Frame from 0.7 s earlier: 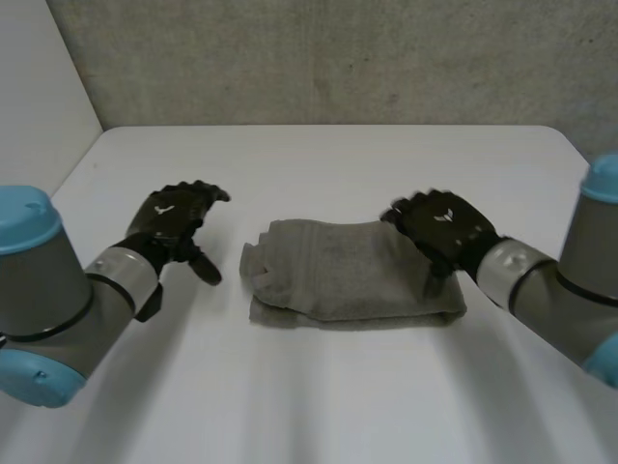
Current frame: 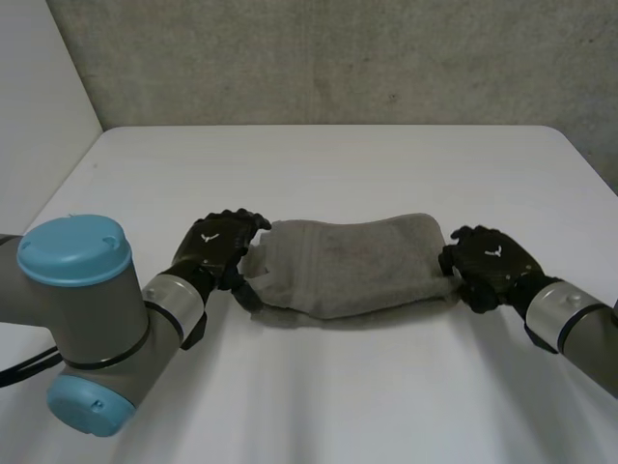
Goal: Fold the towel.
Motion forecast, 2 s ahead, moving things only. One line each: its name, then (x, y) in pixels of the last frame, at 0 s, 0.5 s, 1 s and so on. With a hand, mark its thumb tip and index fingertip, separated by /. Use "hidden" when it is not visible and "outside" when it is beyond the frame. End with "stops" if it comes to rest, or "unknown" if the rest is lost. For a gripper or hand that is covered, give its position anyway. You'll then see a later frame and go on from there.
gray towel: (349, 269) (319, 270) (292, 273) stops
left robot hand: (257, 308)/(269, 227) (224, 278)/(225, 196) (205, 256)/(199, 176) (255, 284)/(261, 210) (253, 289)/(258, 217)
right robot hand: (460, 290)/(447, 272) (373, 277)/(336, 232) (304, 289)/(250, 215) (352, 299)/(330, 222) (348, 298)/(325, 221)

